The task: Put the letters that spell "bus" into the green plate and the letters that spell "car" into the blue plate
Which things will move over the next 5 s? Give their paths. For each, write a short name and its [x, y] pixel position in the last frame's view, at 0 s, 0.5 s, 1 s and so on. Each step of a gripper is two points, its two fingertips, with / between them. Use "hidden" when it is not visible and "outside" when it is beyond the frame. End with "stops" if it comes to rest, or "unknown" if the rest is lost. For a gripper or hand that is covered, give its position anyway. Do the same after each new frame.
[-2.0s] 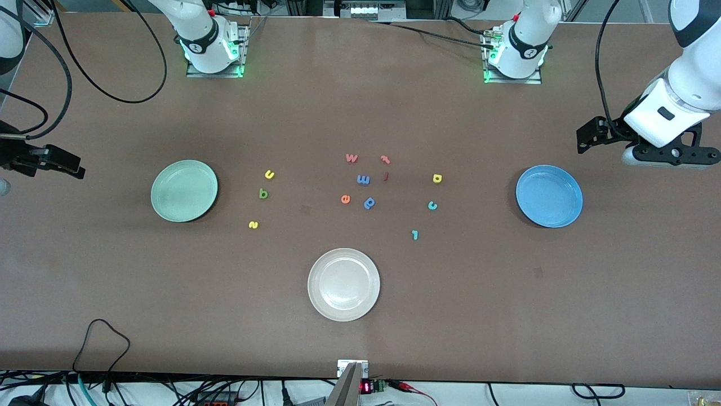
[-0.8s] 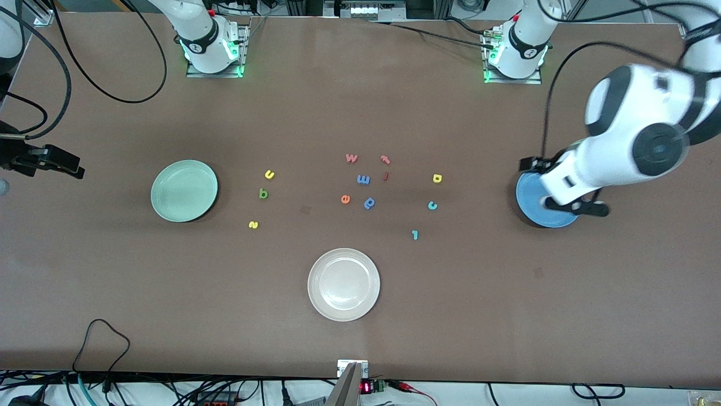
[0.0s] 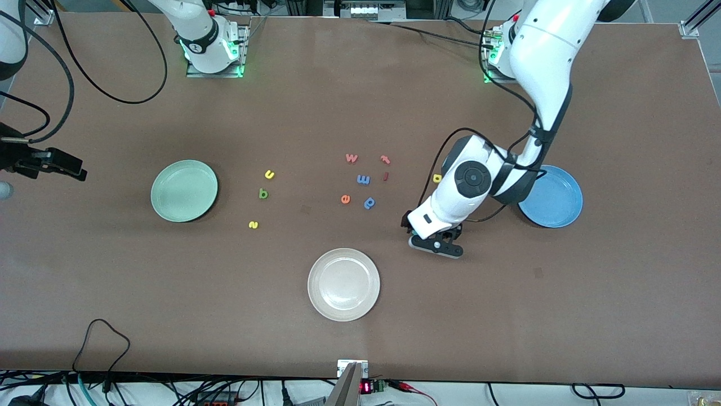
robot's left gripper: [409, 230]/[438, 237] [407, 231]/[426, 236] [412, 233]/[424, 236] [421, 237]/[426, 238] [504, 218]/[510, 218] [545, 206]/[550, 206] [522, 203]/[541, 203] [435, 201]/[464, 209] [421, 206]/[445, 213] [423, 204]/[442, 209] [429, 206]/[437, 209]
robot's right gripper: [39, 176]/[83, 178] [86, 218]/[126, 217] [203, 247]/[236, 241] [238, 245]/[268, 237] [231, 238]/[260, 232] [235, 234]/[263, 228] [240, 232]/[260, 228] [247, 229]/[264, 227] [251, 229]/[260, 227] [244, 227]/[252, 225] [179, 218]/[188, 216]

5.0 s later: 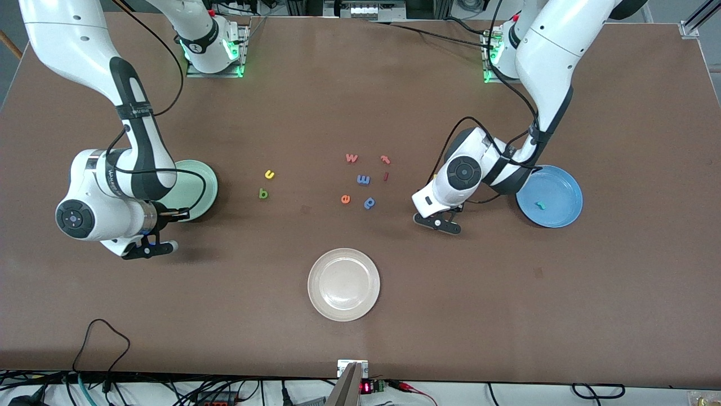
robot's left gripper: [430, 206]/[438, 209] [497, 203]/[506, 205] [540, 190]/[549, 192] [518, 180]/[548, 186] [442, 169]/[472, 173] [421, 168]/[448, 177] [427, 172]/[448, 180] [432, 175]/[447, 181] [438, 180]/[445, 183] [509, 200]/[517, 204] [556, 195]/[570, 200]
robot's right gripper: [178, 217]/[186, 216] [189, 204]/[197, 202] [178, 199]/[186, 198] [170, 199]/[189, 197] [212, 202]/[235, 200] [237, 205]/[258, 204] [249, 200]/[270, 199] [252, 195]/[272, 195] [257, 195]/[269, 195] [260, 195]/[268, 195] [224, 199]/[233, 199]

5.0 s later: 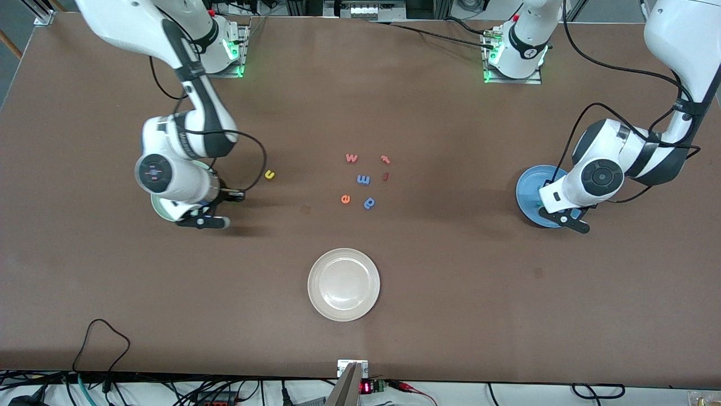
robot's left gripper: [557, 195]/[570, 200] [549, 184]/[583, 197] [574, 156]/[615, 168] [586, 163]/[631, 171] [607, 172]/[652, 173] [589, 155]/[632, 156] [574, 150]/[618, 154] [577, 143]/[622, 147] stops
robot's right gripper: [228, 199]/[237, 199] [194, 197]/[203, 197] [195, 191]/[205, 191] [196, 187]/[224, 186] [247, 175]/[266, 175] [257, 176]/[275, 177] stops

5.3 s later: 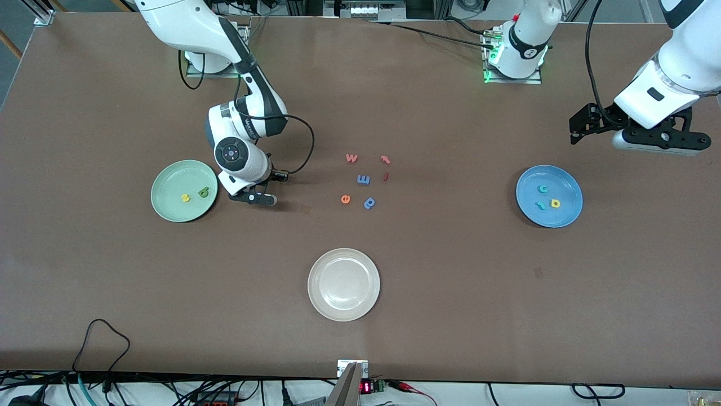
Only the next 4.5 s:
robot's left gripper: [573, 141]/[618, 145] [573, 141]/[618, 145] [573, 141]/[618, 145] [574, 140]/[618, 144] [573, 138]/[617, 142] [573, 138]/[617, 142] [573, 138]/[617, 142] [562, 132]/[606, 138] stops
robot's right gripper: [263, 176]/[279, 179] [263, 176]/[278, 178] [268, 176]/[276, 177] [260, 179]/[268, 180] [191, 189]/[199, 189] [167, 188]/[176, 188] [141, 199]/[171, 201] [89, 202]/[125, 207] [30, 184]/[71, 189] [18, 169]/[63, 172]

